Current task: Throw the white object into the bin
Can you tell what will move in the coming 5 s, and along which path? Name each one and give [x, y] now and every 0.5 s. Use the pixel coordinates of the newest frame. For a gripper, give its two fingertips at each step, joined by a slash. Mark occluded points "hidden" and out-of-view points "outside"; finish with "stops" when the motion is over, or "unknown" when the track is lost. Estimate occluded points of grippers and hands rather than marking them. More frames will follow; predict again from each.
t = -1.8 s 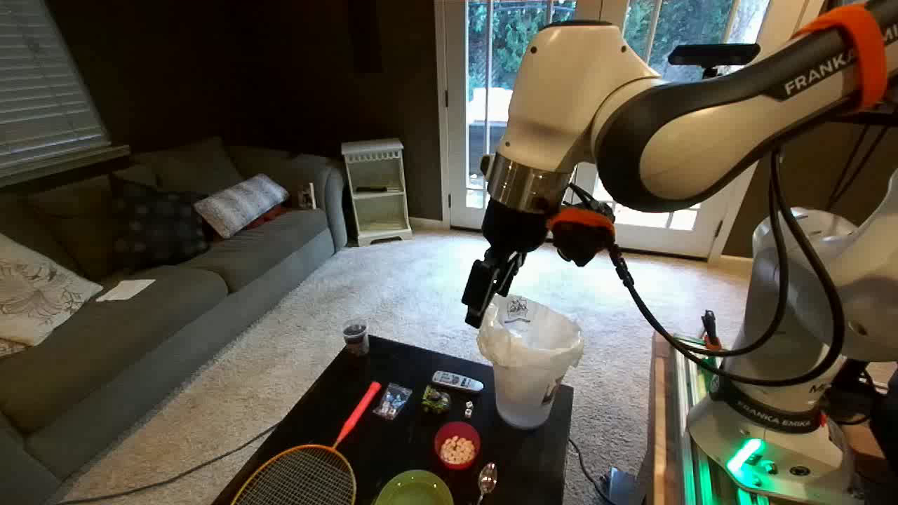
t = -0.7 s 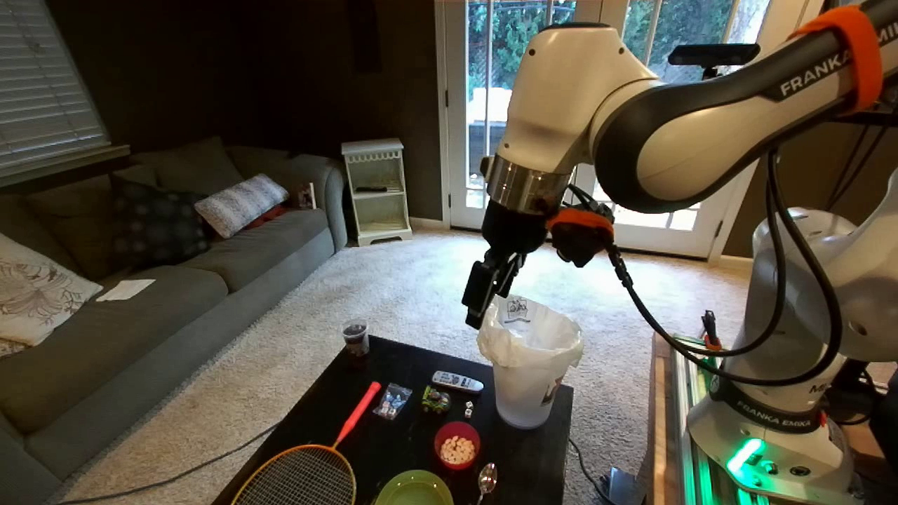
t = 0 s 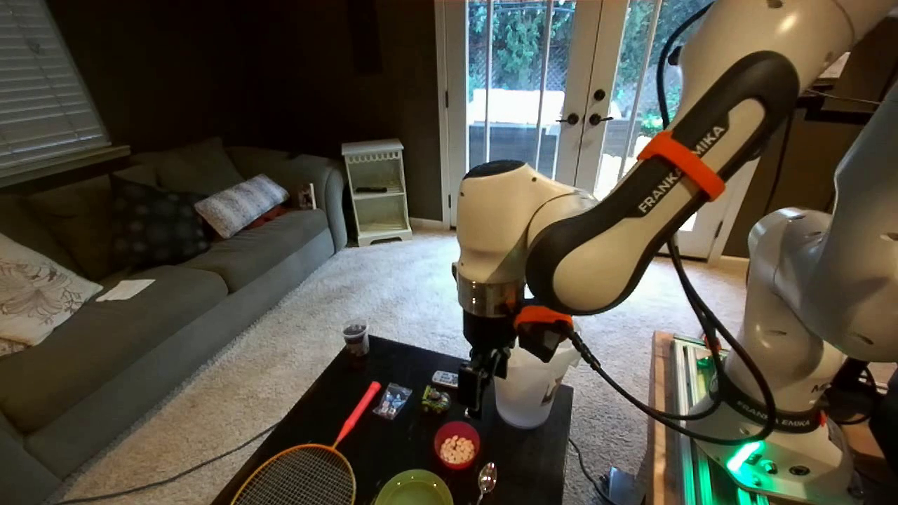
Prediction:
gripper: [498, 374]/[475, 411] [494, 389]/[471, 427] [503, 428]/[481, 465] [483, 464]/[459, 498] [481, 462]/[457, 496] [475, 455]/[450, 485] [464, 450]/[441, 478] [465, 448]/[441, 475] [469, 438]/[442, 460] [469, 441]/[439, 458] [471, 439]/[440, 452]

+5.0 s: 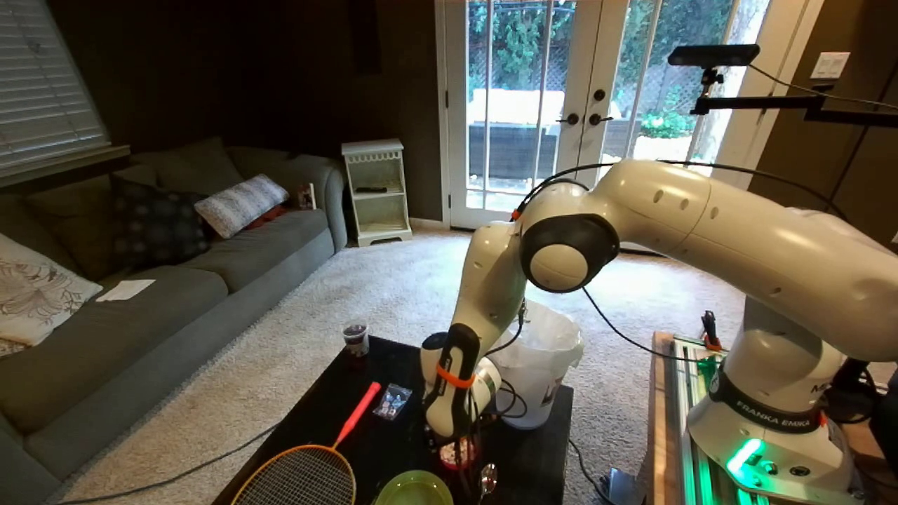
gripper: [471, 439]/[440, 452] [476, 436]/[445, 446] [473, 436]/[442, 445] [470, 439]/[439, 448] [467, 439]/[437, 447] [459, 444]/[439, 449] [456, 444]/[439, 448] stops

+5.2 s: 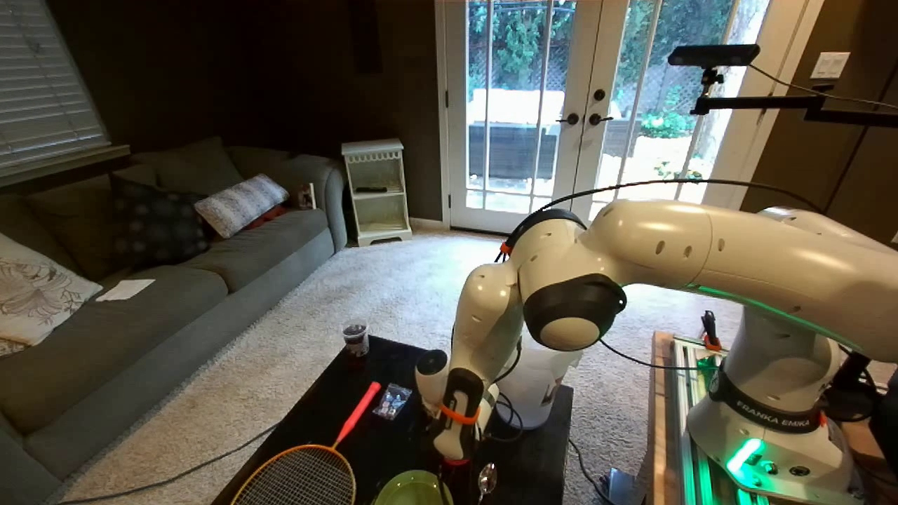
small white marshmallow: hidden hidden hidden hidden [436, 383] [454, 365] [471, 354] [482, 343] [492, 317] hidden hidden
gripper: [454, 440]/[453, 440] [452, 433]/[450, 433] [455, 425]/[454, 425] [454, 420]/[452, 420] [449, 395]/[448, 395] [454, 385]/[453, 385] [485, 362]/[483, 363] [488, 358]/[486, 358] [497, 328]/[495, 329] [518, 308]/[516, 309] [545, 307]/[537, 308]

